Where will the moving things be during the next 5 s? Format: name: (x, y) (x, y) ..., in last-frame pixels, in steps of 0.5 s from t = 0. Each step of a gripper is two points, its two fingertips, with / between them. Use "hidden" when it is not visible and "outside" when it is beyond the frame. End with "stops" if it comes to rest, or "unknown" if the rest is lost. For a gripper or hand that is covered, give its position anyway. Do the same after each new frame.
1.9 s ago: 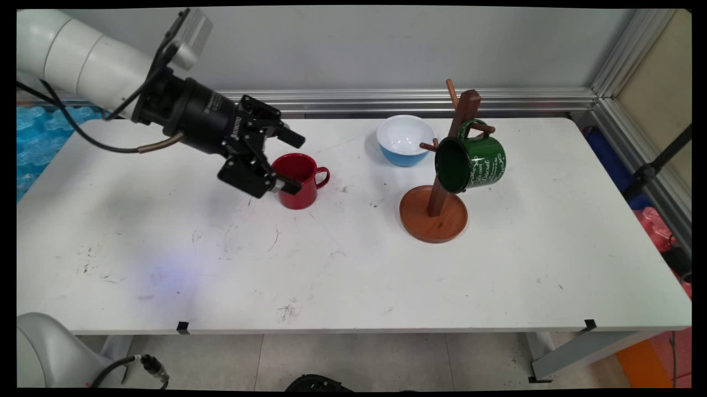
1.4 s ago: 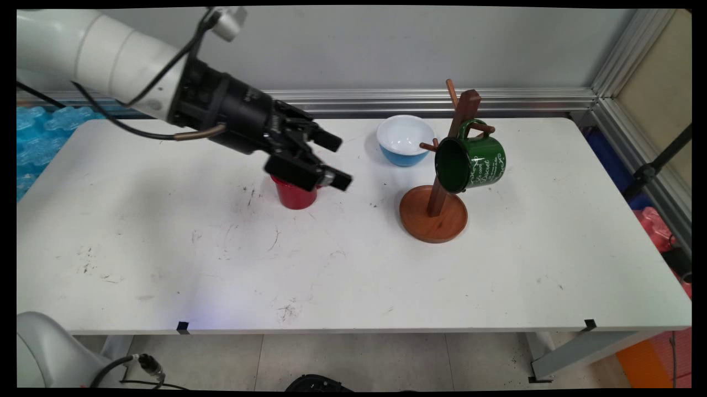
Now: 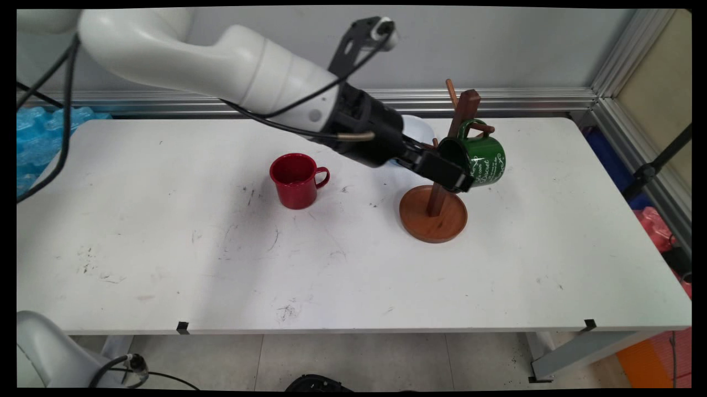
green mug with white lettering: (471, 160) (471, 160) (471, 160) (472, 160) (481, 162) (480, 162) (477, 162) (482, 158) (489, 156) (495, 162) (487, 176)
black two-finger gripper: (470, 183)/(445, 158) (497, 188)/(472, 161) (515, 190)/(486, 163) (511, 187)/(487, 165) (505, 182)/(491, 170) (499, 180)/(489, 172) (499, 178)/(489, 171) (505, 173)/(495, 167) (513, 171)/(502, 165) (519, 177)/(508, 171) (509, 197)/(499, 189)

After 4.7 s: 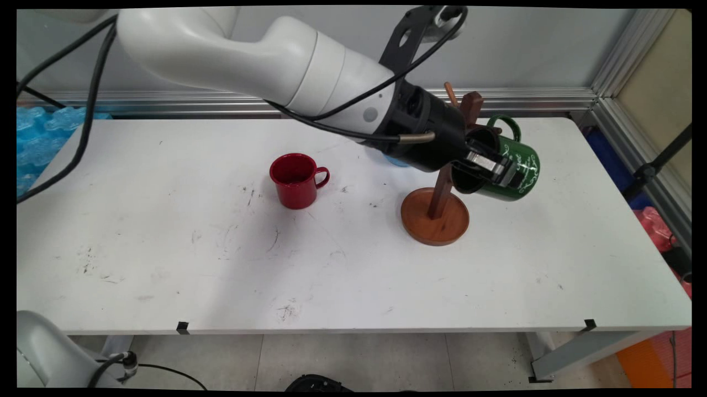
green mug with white lettering: (497, 164) (477, 180) (438, 188) (392, 190) (346, 192) (309, 196) (288, 206) (273, 216) (268, 227) (266, 238) (270, 248)
black two-finger gripper: (521, 180)/(510, 173) (498, 203)/(489, 194) (453, 211)/(446, 202) (400, 212)/(396, 204) (348, 213)/(345, 205) (306, 217)/(304, 210) (282, 227)/(282, 219) (265, 238)/(266, 230) (261, 249)/(262, 241) (258, 260)/(259, 252) (262, 270)/(263, 262)

